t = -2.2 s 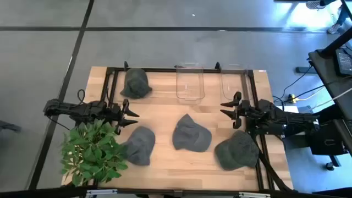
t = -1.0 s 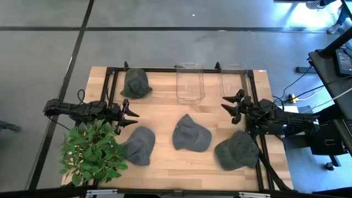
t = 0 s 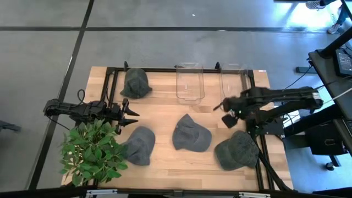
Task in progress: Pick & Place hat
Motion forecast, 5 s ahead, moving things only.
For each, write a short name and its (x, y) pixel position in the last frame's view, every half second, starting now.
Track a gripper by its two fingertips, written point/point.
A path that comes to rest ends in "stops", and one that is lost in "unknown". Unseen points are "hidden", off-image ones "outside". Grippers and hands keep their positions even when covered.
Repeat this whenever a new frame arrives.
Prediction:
dark green cap: (237, 151) (237, 151) (237, 151) (237, 151) (237, 151) (236, 149) (227, 143) (224, 127) (217, 101) (224, 87) (234, 73)
robot's right gripper: (231, 126)/(239, 121) (250, 147)/(259, 142) (248, 145)/(258, 141) (247, 146)/(257, 144) (249, 146)/(255, 145) (250, 146)/(250, 146) (239, 136)/(239, 136) (233, 122)/(233, 122) (225, 97)/(225, 97) (230, 57)/(230, 57) (238, 54)/(238, 54)

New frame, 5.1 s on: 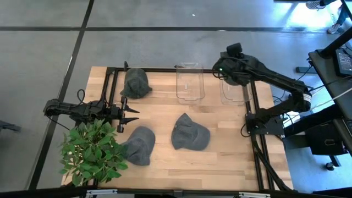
robot's right gripper: (239, 55)/(239, 54) (235, 56)/(235, 56) (234, 58)/(234, 58) (231, 60)/(231, 60) (233, 62)/(232, 62) (235, 60)/(235, 59) (238, 59)/(237, 57) (235, 56)/(234, 52) (235, 49)/(238, 47) (204, 76)/(207, 73) (199, 112)/(199, 109)

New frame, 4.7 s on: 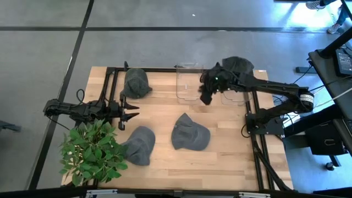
dark green cap: (136, 84) (136, 84) (136, 84) (136, 84) (136, 84) (136, 84) (136, 84) (138, 84) (151, 86) (161, 89) (163, 102)
robot's left gripper: (140, 109)/(140, 113) (140, 108)/(140, 113) (137, 98)/(139, 106) (136, 93)/(140, 100) (135, 93)/(140, 98) (138, 92)/(142, 97) (138, 95)/(143, 99) (141, 98)/(142, 98) (156, 96)/(157, 97) (160, 85)/(160, 86) (169, 91)/(169, 93)
robot's right gripper: (198, 92)/(199, 89) (198, 120)/(197, 116) (200, 128)/(199, 125) (200, 119)/(200, 115) (200, 116)/(200, 112) (200, 116)/(200, 112) (200, 116)/(200, 112) (200, 116)/(200, 112) (199, 108)/(200, 105) (200, 103)/(201, 100) (199, 96)/(200, 93)

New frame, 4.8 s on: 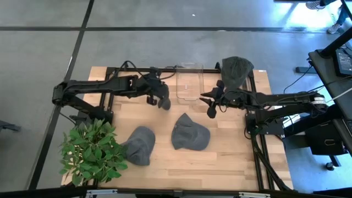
dark green cap: (160, 93) (166, 116) (171, 133) (170, 133) (169, 133) (168, 130) (176, 122) (202, 89) (217, 80) (232, 71) (232, 71)
robot's left gripper: (164, 84)/(164, 85) (172, 114)/(171, 114) (170, 129)/(169, 129) (170, 129)/(169, 130) (170, 129)/(169, 129) (171, 129)/(169, 129) (162, 116)/(158, 120) (157, 105)/(152, 112) (161, 97)/(158, 104) stops
robot's right gripper: (200, 98)/(201, 95) (197, 101)/(197, 97) (197, 113)/(194, 101) (178, 120)/(174, 109) (174, 132)/(169, 123) (171, 126)/(170, 126) (178, 117)/(178, 117) (211, 76)/(211, 75) (235, 63)/(235, 62) (232, 67)/(232, 67) (237, 68)/(237, 67)

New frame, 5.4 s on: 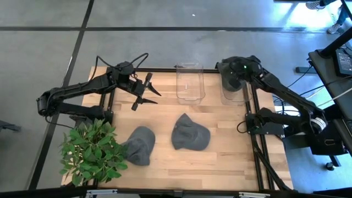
robot's right gripper: (238, 68)/(238, 68) (238, 65)/(240, 62) (239, 67)/(241, 64) (235, 66)/(242, 60) (236, 65)/(243, 60) (238, 68)/(245, 63) (231, 77)/(238, 72) (209, 91)/(212, 83) (190, 119)/(190, 110) (188, 126)/(190, 119) (191, 126)/(191, 122)

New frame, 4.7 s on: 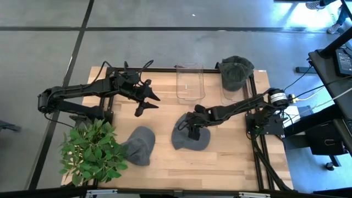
gray cap: (190, 134) (194, 126) (199, 118) (200, 107) (200, 100) (199, 98) (198, 97) (196, 96) (195, 96) (193, 97) (192, 98)
robot's left gripper: (160, 101)/(158, 107) (160, 101)/(159, 107) (174, 98)/(173, 104) (183, 98)/(183, 104) (181, 89)/(181, 95) (178, 93)/(178, 98) (179, 96)/(178, 101) (178, 98)/(177, 104) (178, 91)/(178, 97) (178, 92)/(178, 97) (178, 94)/(178, 95)
robot's right gripper: (188, 127)/(190, 120) (193, 124)/(193, 123) (198, 114)/(198, 114) (203, 102)/(203, 102) (205, 95)/(205, 95) (202, 91)/(202, 91) (201, 91)/(201, 91) (201, 92)/(201, 92) (198, 95)/(198, 95) (197, 93)/(197, 93) (196, 94)/(196, 94)

